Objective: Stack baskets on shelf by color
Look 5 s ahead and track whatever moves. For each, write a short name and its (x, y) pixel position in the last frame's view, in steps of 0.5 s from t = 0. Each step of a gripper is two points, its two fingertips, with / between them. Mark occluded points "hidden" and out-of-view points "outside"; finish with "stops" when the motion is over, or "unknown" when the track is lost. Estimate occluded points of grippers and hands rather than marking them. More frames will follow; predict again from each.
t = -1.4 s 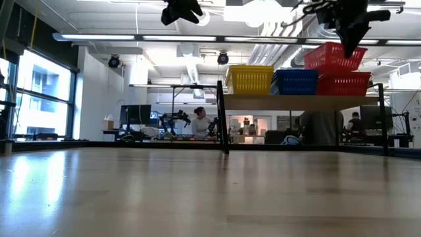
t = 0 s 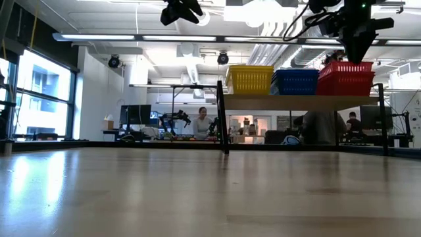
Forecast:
robot's left gripper: (198, 23)/(201, 16) (198, 23)/(201, 16) (203, 13)/(204, 6) (199, 29)/(200, 21) (168, 29)/(167, 20) (136, 45)/(135, 38) (122, 60)/(120, 54) (122, 73)/(121, 67) (122, 77)/(120, 71) stops
robot's right gripper: (356, 65)/(352, 65) (346, 51)/(343, 51) (337, 44)/(338, 45) (293, 18)/(296, 22) outside outside outside outside outside outside (334, 26)/(329, 33)

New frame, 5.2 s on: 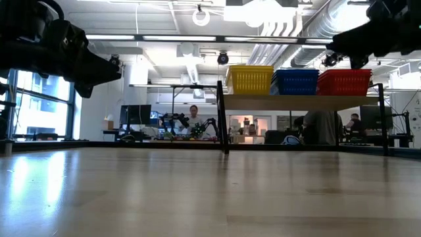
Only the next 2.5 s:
robot's right gripper: (332, 39)/(328, 45) (332, 62)/(327, 67) (327, 70)/(324, 75) stops

